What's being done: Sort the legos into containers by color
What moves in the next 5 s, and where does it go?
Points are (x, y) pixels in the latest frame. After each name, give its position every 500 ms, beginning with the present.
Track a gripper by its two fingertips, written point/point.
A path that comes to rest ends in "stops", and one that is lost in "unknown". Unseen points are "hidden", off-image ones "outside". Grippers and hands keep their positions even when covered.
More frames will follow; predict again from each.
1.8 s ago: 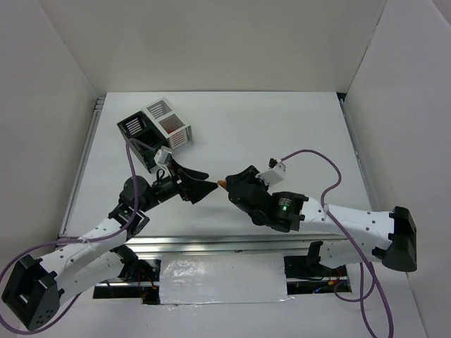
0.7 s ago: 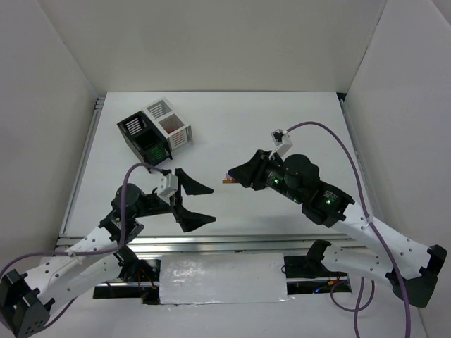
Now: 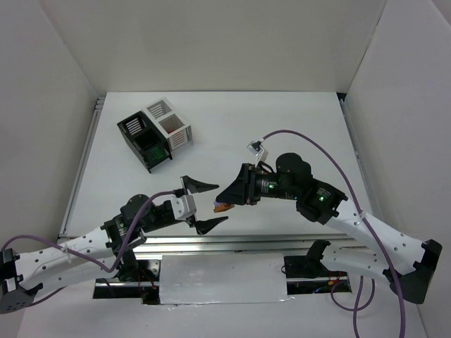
purple lego: (220, 203) (220, 200) hidden (216, 194) (216, 189) (217, 189) (217, 189) (224, 190) (236, 189) (239, 191) (237, 195)
orange lego plate: (224, 208) (223, 205) (223, 205) (220, 200) (216, 195) (215, 195) (215, 196) (224, 196) (238, 194) (242, 195) (239, 198)
robot's left gripper: (219, 186)/(228, 216) (225, 193)/(229, 206) (226, 195)/(230, 207) (223, 190)/(228, 202) (218, 187)/(224, 197) (219, 186)/(226, 196) (220, 186)/(226, 197) (217, 184)/(230, 209) (205, 185)/(219, 206) (211, 181)/(229, 179) (220, 189)/(239, 185)
robot's right gripper: (217, 197)/(221, 197) (216, 195)/(221, 196) (215, 196)/(223, 197) (218, 191)/(230, 192) (222, 192)/(235, 191) (218, 193)/(232, 192) (214, 194)/(223, 193) (215, 200)/(222, 194) (233, 197)/(242, 184) (229, 205)/(240, 188) (232, 205)/(242, 187)

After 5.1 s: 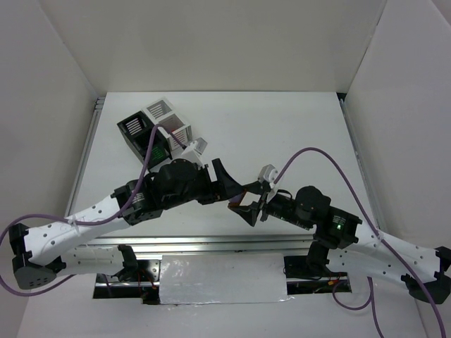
purple lego: (235, 196) (236, 192) (206, 159) hidden hidden hidden hidden hidden hidden hidden hidden
orange lego plate: (237, 199) (238, 197) (235, 202) (232, 201) (231, 202) (231, 202) (232, 196) (234, 188) (234, 194) (233, 195) (217, 153)
robot's left gripper: (225, 192)/(243, 188) (232, 196)/(240, 195) (202, 164)/(210, 162) (158, 113)/(167, 108) (156, 107)/(164, 103) (151, 114)/(165, 107) (150, 108)/(170, 99) (208, 164)/(220, 189) (233, 182)/(240, 209) (238, 184)/(243, 201) (236, 176)/(239, 180)
robot's right gripper: (231, 206)/(241, 187) (230, 204)/(240, 186) (228, 209)/(238, 191) (225, 207)/(236, 192) (224, 207)/(235, 195) (224, 207)/(236, 195) (226, 198)/(239, 189) (241, 175)/(247, 175) (236, 194)/(237, 193) (235, 192)/(236, 192) (235, 188)/(239, 189)

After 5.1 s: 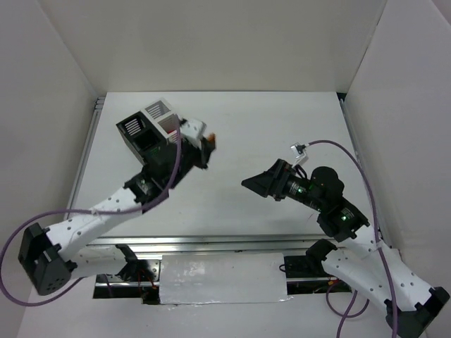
orange lego plate: hidden (265, 177) (265, 177) (265, 177) (265, 177) (265, 177) (260, 175) (253, 175) (253, 180) (251, 186) (249, 184)
green lego: hidden hidden hidden hidden (263, 182) (263, 182) (258, 181) (252, 184) (252, 192) (251, 198) (249, 197)
robot's left gripper: (209, 142)/(213, 143) (127, 115)/(130, 113) (123, 125)/(136, 118) (117, 121)/(138, 109) (133, 155)/(156, 149) (144, 173)/(167, 171) (145, 173)/(167, 171) (207, 192)/(215, 198) (233, 189)/(235, 203) (244, 188)/(245, 203) (249, 191)/(250, 197)
robot's right gripper: (243, 181)/(253, 184) (250, 183)/(264, 185) (249, 184)/(263, 186) (249, 176)/(267, 182) (259, 164)/(279, 172) (259, 171)/(274, 176) (261, 176)/(269, 179) (247, 173)/(251, 172) (254, 186)/(254, 181) (251, 191)/(250, 186) (248, 189)/(248, 184)

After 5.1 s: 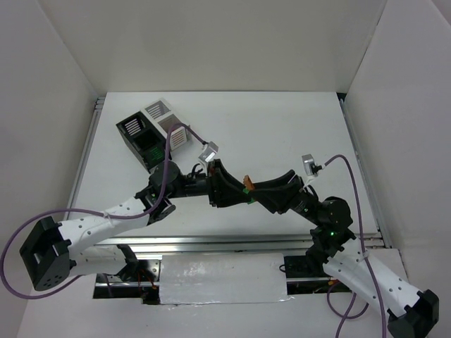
orange lego plate: (249, 183) (255, 177) (255, 178) (252, 179) (245, 184) (242, 190) (241, 190) (241, 190) (178, 154) (125, 128) (124, 129)
green lego: (249, 196) (206, 152) hidden hidden (144, 147) stops
robot's left gripper: (249, 190)/(250, 197) (211, 157)/(217, 160) (140, 133)/(149, 129) (134, 142)/(154, 134) (177, 137)/(195, 138) (229, 175)/(232, 194) (239, 179)/(241, 196) (241, 183)/(242, 191) (158, 94)/(169, 91) (113, 125)/(122, 121) (114, 120)/(123, 116)
robot's right gripper: (249, 189)/(249, 184) (254, 181)/(257, 177) (254, 182)/(257, 179) (250, 184)/(254, 181) (240, 192)/(242, 187) (243, 196)/(243, 189) (242, 197)/(241, 190) (240, 198)/(239, 190) (245, 183)/(257, 180) (253, 190)/(265, 189) (251, 191)/(264, 191)

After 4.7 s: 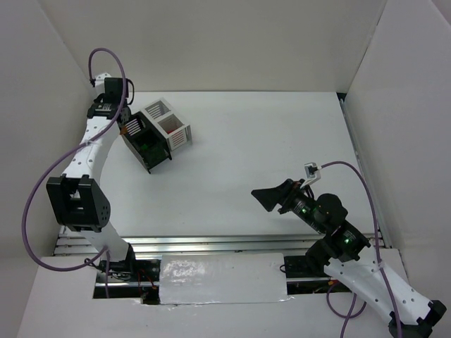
robot's left gripper: (112, 122)/(121, 118) (113, 120)/(122, 116) (113, 122)/(122, 118) (114, 120)/(123, 116) (115, 119)/(124, 115) (115, 118)/(124, 114) (113, 118)/(122, 114) (116, 120)/(124, 115) (120, 120)/(128, 116) (121, 119)/(129, 115) (115, 122)/(135, 112)

